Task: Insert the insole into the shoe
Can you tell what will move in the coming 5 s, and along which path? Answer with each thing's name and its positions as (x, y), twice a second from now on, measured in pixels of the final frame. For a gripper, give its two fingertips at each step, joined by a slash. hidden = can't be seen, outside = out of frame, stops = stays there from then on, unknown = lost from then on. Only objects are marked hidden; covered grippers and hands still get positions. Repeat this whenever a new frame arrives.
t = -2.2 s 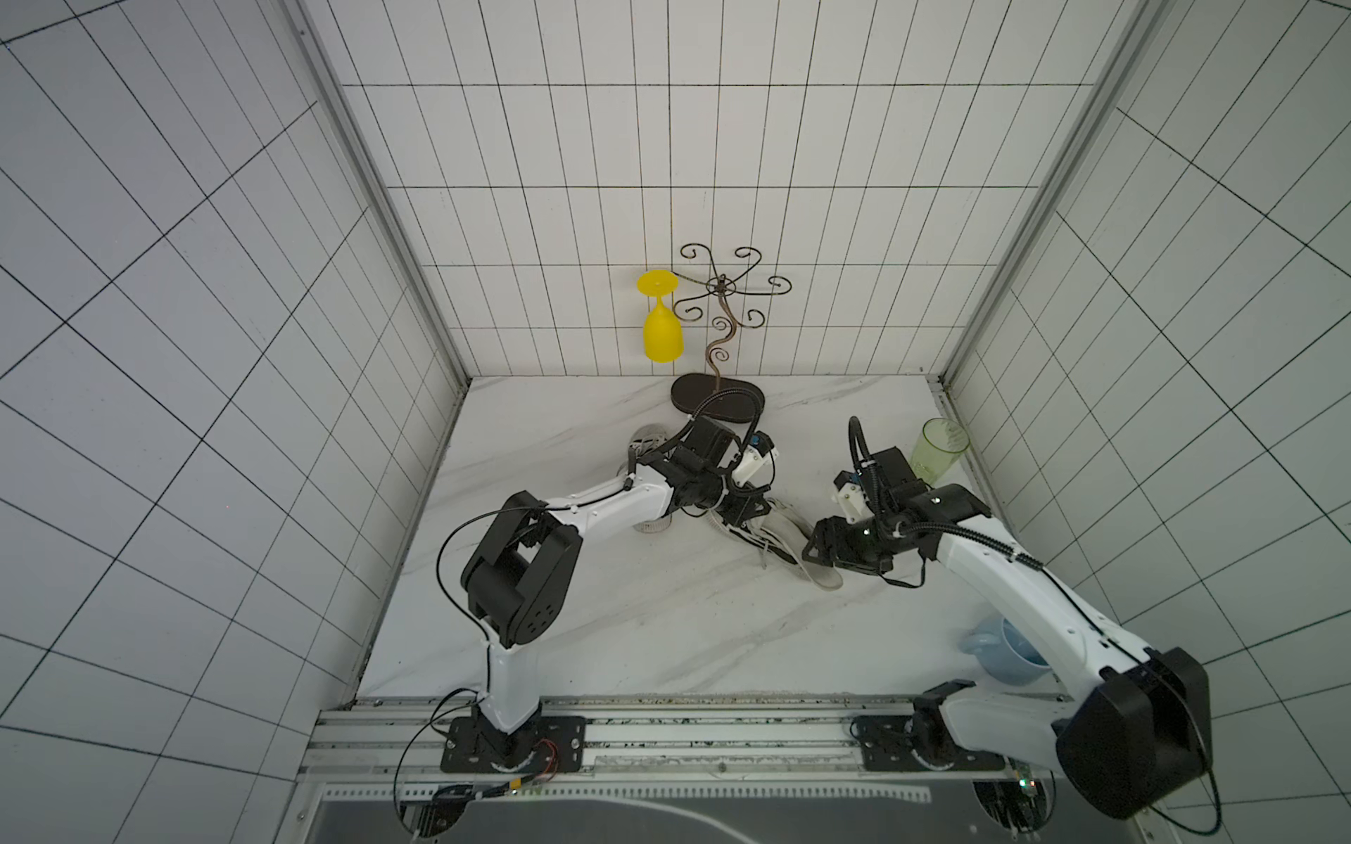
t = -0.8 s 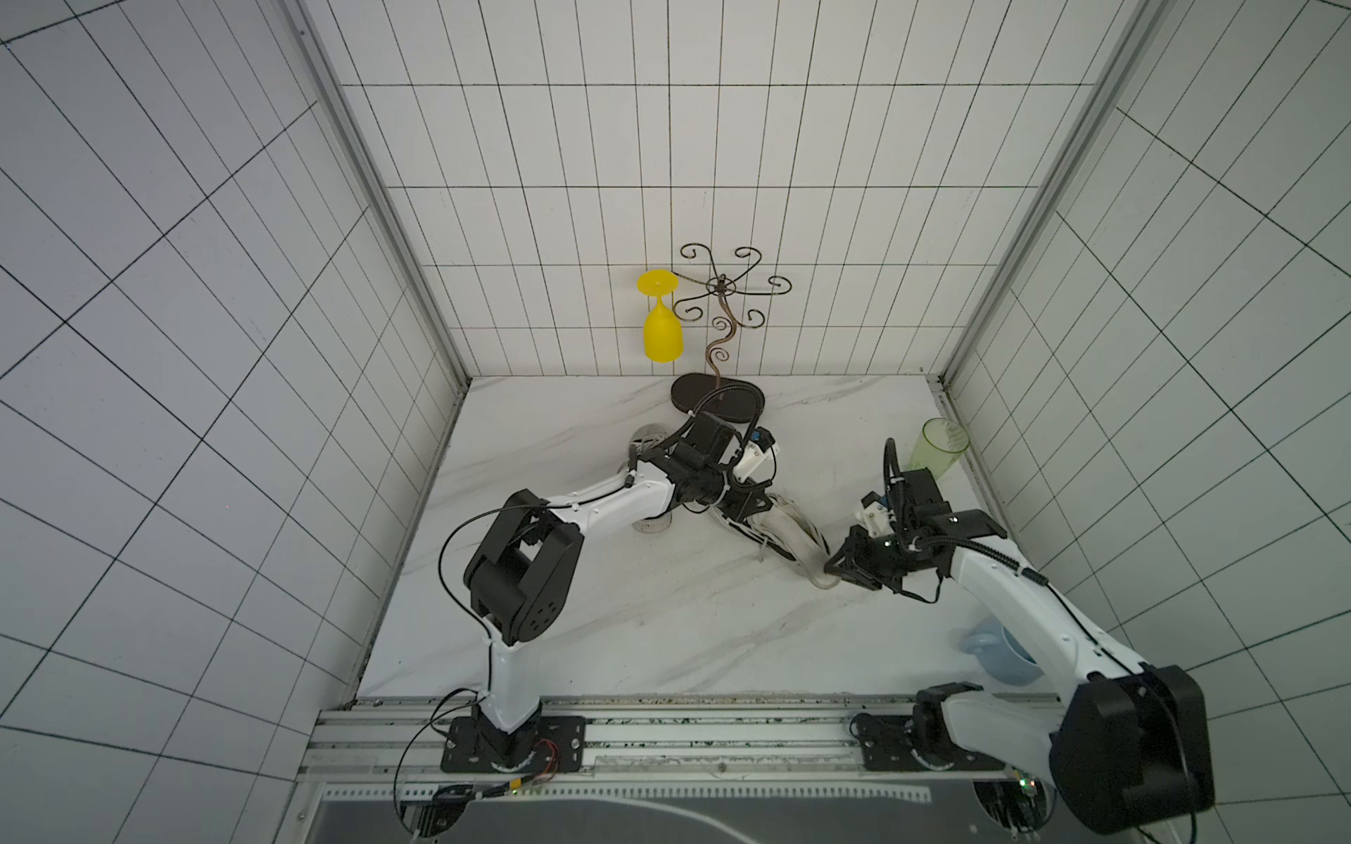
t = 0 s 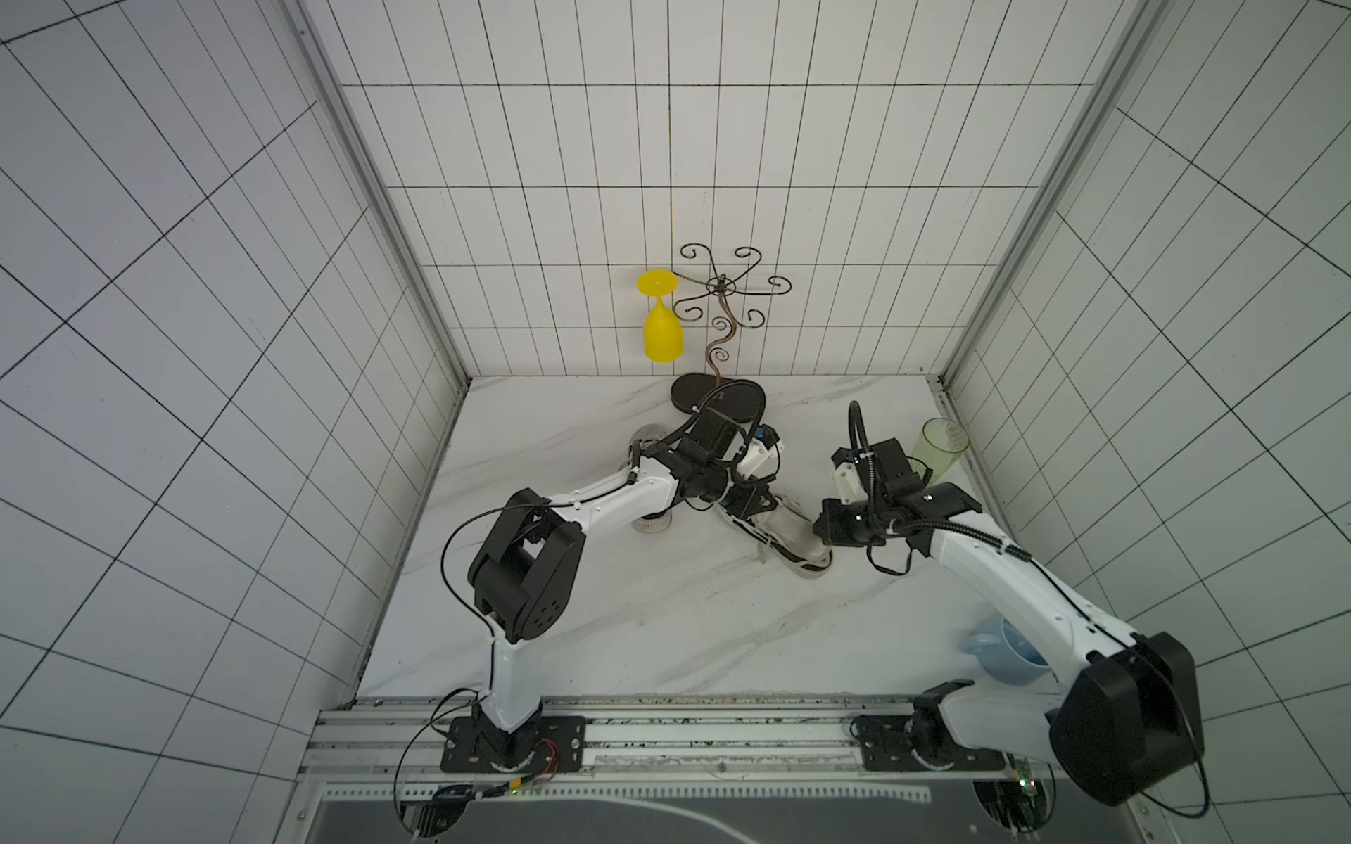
robot's right gripper: (813, 529)/(818, 529) (801, 530)/(803, 530) (808, 513)/(810, 513) (801, 516)/(802, 516) (796, 522)/(798, 521) (788, 510)/(819, 506) (794, 514)/(831, 517) (810, 543)/(839, 546) (812, 538)/(838, 542) (809, 525)/(837, 531) (813, 526)/(836, 531)

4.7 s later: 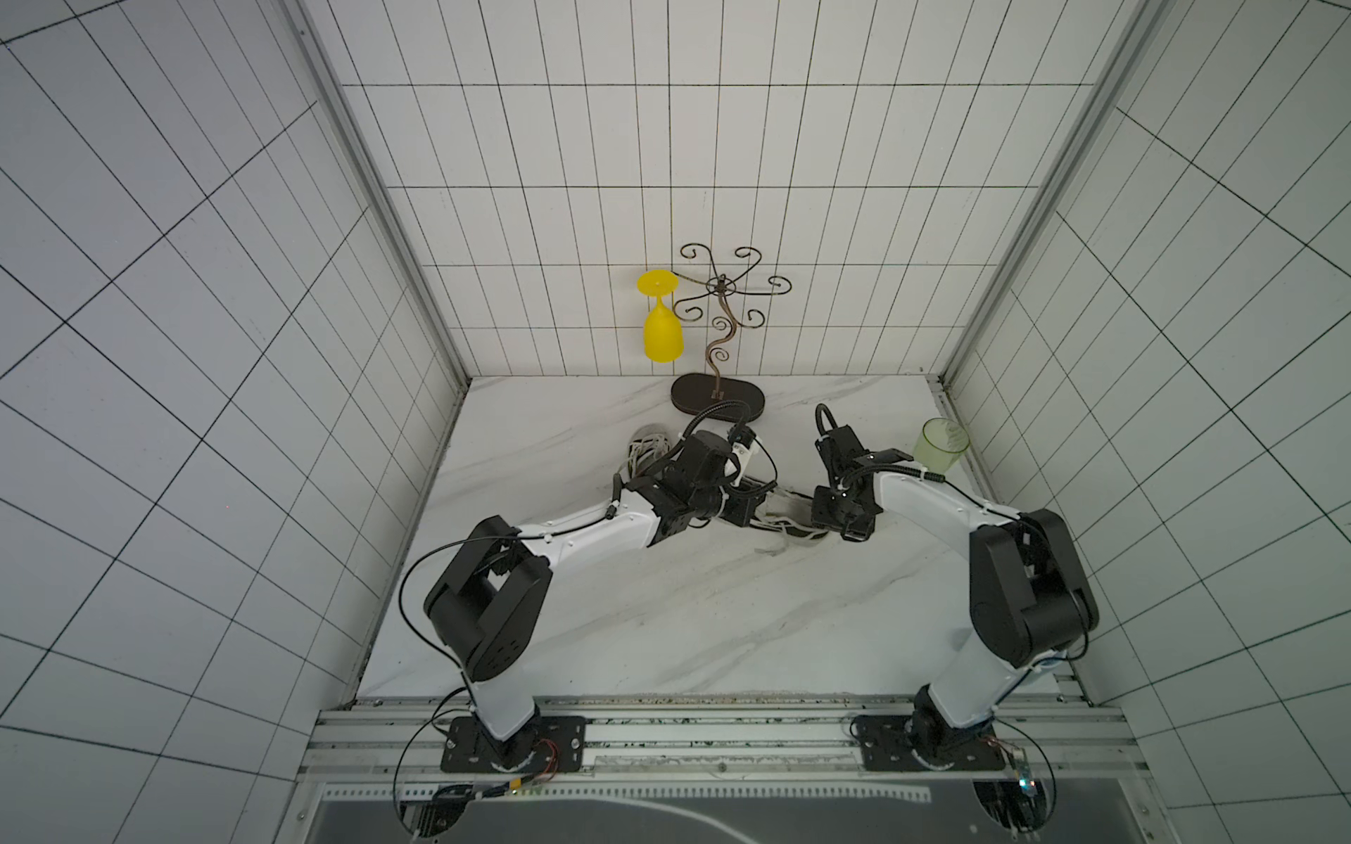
grey and black sneaker: (773, 513) (767, 514) (760, 513) (757, 512) (759, 515) (761, 525) (754, 522) (747, 520) (739, 509) (732, 497) (725, 487)
grey insole: (779, 509) (773, 511) (767, 511) (763, 511) (765, 516) (765, 527) (757, 525) (749, 524) (742, 513) (736, 500) (729, 489)
robot's left gripper: (762, 496)/(763, 496) (759, 495)/(760, 496) (768, 500)/(768, 500) (754, 488)/(754, 488) (751, 492)/(751, 493) (754, 496)/(754, 497) (756, 492)/(757, 492) (750, 482)/(751, 483) (736, 455)/(754, 468) (665, 428)/(689, 432) (601, 482)/(626, 479)
robot's right gripper: (822, 523)/(846, 528) (794, 528)/(827, 535) (774, 512)/(812, 520) (775, 511)/(814, 523) (803, 506)/(829, 512) (778, 524)/(795, 527) (780, 534)/(807, 539) (762, 523)/(791, 530) (755, 509)/(781, 517) (759, 488)/(770, 491) (742, 477)/(744, 479)

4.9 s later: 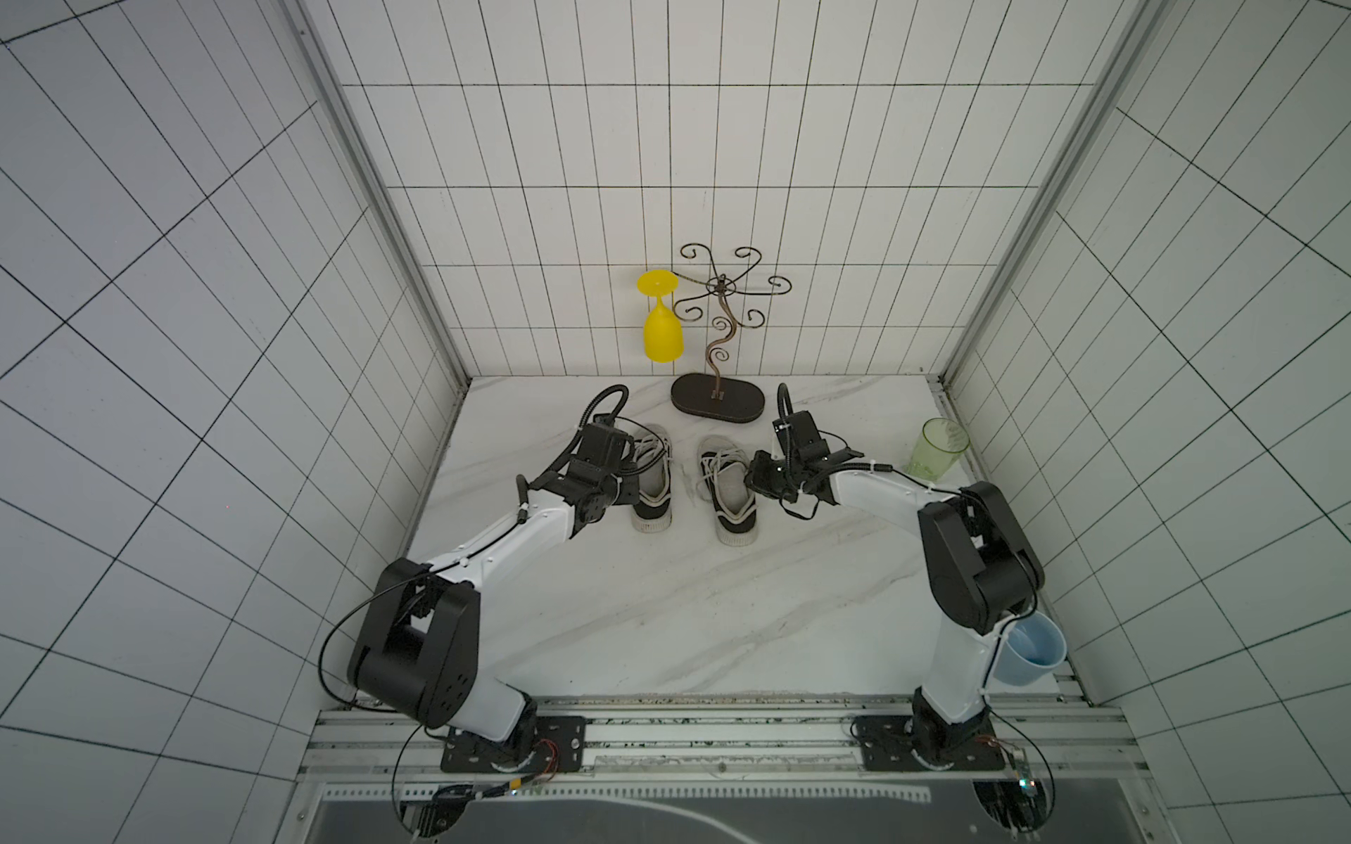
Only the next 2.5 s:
robot's left gripper: (609, 480)/(633, 478) (595, 482)/(619, 478) (582, 478)/(610, 472) (506, 493)/(556, 486) (515, 487)/(565, 480) (518, 484)/(569, 477)
robot's right gripper: (746, 478)/(749, 480) (731, 474)/(733, 475) (724, 448)/(749, 466) (866, 442)/(917, 457) (901, 486)/(954, 502) (882, 496)/(935, 506)

